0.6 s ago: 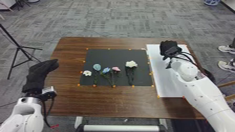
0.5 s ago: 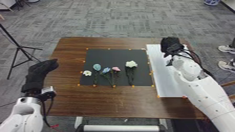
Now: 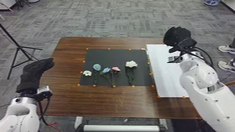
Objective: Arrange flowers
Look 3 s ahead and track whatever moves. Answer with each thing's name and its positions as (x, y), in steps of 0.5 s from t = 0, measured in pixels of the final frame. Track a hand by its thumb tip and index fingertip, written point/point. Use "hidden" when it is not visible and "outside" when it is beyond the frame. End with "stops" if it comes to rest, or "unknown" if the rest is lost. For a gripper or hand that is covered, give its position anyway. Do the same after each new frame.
right robot hand: (169, 44)/(165, 41) (146, 68)/(144, 65) (141, 74)/(140, 70) (136, 78)/(137, 72) (141, 70)/(143, 62) (171, 51)/(165, 41) (188, 40)/(179, 29)

